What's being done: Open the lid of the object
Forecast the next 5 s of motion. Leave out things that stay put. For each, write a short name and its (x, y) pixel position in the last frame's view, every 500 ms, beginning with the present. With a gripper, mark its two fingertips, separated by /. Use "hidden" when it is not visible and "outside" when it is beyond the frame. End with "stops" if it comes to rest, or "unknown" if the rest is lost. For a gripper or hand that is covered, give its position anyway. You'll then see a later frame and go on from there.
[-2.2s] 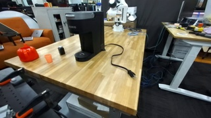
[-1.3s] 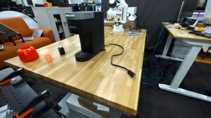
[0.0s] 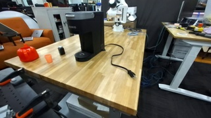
gripper: outside outside outside outside outside outside outside (67, 2)/(67, 2) (67, 8)/(67, 8) (67, 10)/(67, 10) (66, 14)/(66, 14)

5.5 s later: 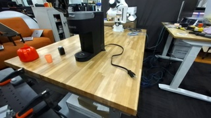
gripper: (67, 17)/(67, 17) (67, 17)/(67, 17) (68, 17)/(68, 17) (69, 17)/(69, 17) (68, 17)/(68, 17) (66, 18)/(66, 18) (65, 19)/(65, 19) (66, 20)/(66, 20) (69, 21)/(69, 21) stops

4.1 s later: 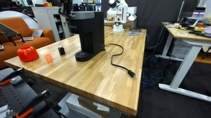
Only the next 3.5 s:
coffee maker lid with grey handle: (80, 15) (81, 14) (81, 14) (82, 13) (85, 9) (87, 7) stops
gripper: (69, 21)/(69, 21) (69, 21)/(69, 21) (69, 20)/(69, 20) (70, 17)/(70, 17) (74, 7)/(74, 7) outside outside outside

